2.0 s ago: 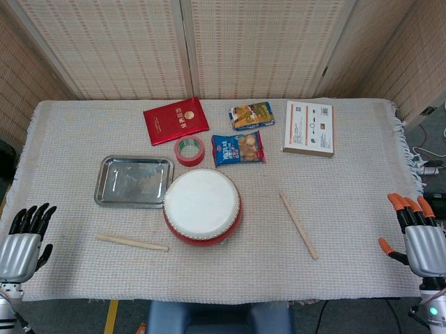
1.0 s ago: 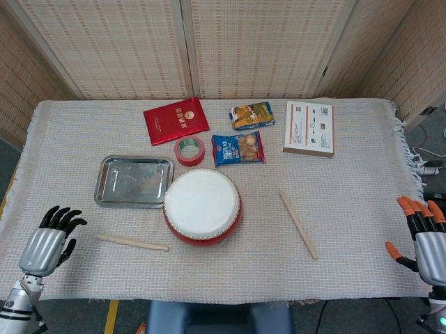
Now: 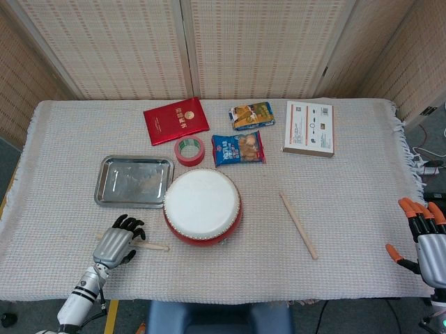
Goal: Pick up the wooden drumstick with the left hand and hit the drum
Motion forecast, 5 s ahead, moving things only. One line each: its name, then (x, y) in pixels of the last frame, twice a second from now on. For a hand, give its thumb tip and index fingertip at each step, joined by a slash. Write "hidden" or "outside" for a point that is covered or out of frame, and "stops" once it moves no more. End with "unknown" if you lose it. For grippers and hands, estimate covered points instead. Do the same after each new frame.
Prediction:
wooden drumstick: (132, 242) (132, 242) (132, 242) (132, 242) (128, 239) (124, 237) (114, 236) (107, 236) (112, 238) (119, 241) (123, 244)
left hand: (135, 251)/(144, 239) (141, 250)/(151, 241) (143, 250)/(151, 242) (141, 250)/(148, 243) (136, 247)/(138, 239) (120, 241)/(129, 228) (111, 238)/(127, 229) (103, 233)/(124, 226) (114, 236)/(132, 232) (129, 245)/(142, 239) (138, 255)/(145, 249)

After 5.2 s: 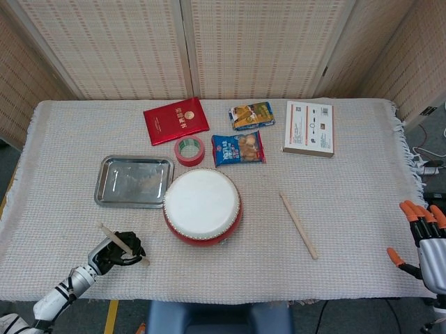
wooden drumstick: (124, 246) (126, 257) (131, 256) (135, 252) (137, 255) (137, 263) (139, 266) (140, 263) (139, 234) (148, 198) (155, 186)
left hand: (141, 258)/(144, 255) (150, 269)/(145, 265) (157, 273)/(148, 268) (158, 268)/(148, 264) (159, 268)/(148, 266) (160, 276)/(148, 272) (157, 274)/(146, 274) (154, 269)/(145, 270) (140, 237)/(135, 235) (140, 198)/(137, 194) (150, 187)/(147, 183)
right hand: (389, 249)/(401, 204) (389, 250)/(402, 205) (390, 250)/(403, 205) (391, 249)/(404, 205) (391, 249)/(404, 204) (390, 249)/(403, 204) (389, 250)/(402, 205) (389, 250)/(403, 205) (390, 249)/(403, 204) (390, 246)/(404, 201) (394, 246)/(410, 201)

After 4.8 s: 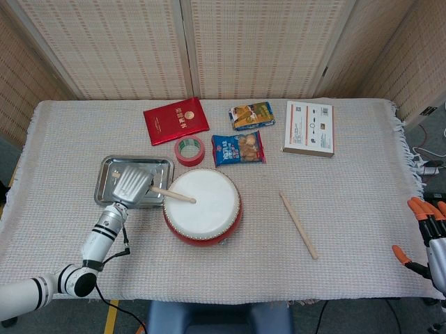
right hand: (394, 246)/(409, 201) (395, 246)/(411, 201) (396, 246)/(412, 201) (395, 246)/(411, 201) (392, 248)/(406, 202) (383, 254)/(389, 207) (385, 252)/(392, 206) stops

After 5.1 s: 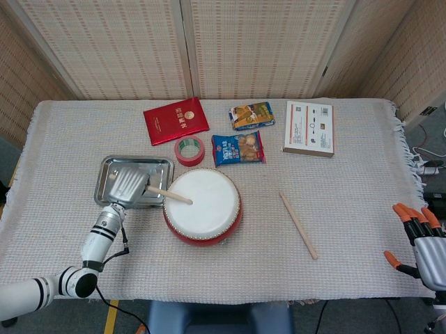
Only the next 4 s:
wooden drumstick: (151, 189) (153, 190) (145, 175) (130, 167) (137, 168) (145, 173) (146, 176) (149, 183) (149, 183)
left hand: (146, 189)/(144, 185) (147, 191)/(145, 187) (137, 179)/(135, 173) (121, 171)/(121, 166) (131, 173)/(130, 167) (138, 175)/(141, 168) (140, 183)/(146, 150) (133, 184)/(138, 146) (101, 196)/(104, 162)
right hand: (386, 252)/(394, 206) (386, 252)/(394, 206) (386, 253)/(395, 207) (387, 251)/(396, 205) (386, 250)/(395, 205) (387, 251)/(397, 205) (388, 250)/(398, 205) (392, 248)/(403, 202) (395, 246)/(407, 200)

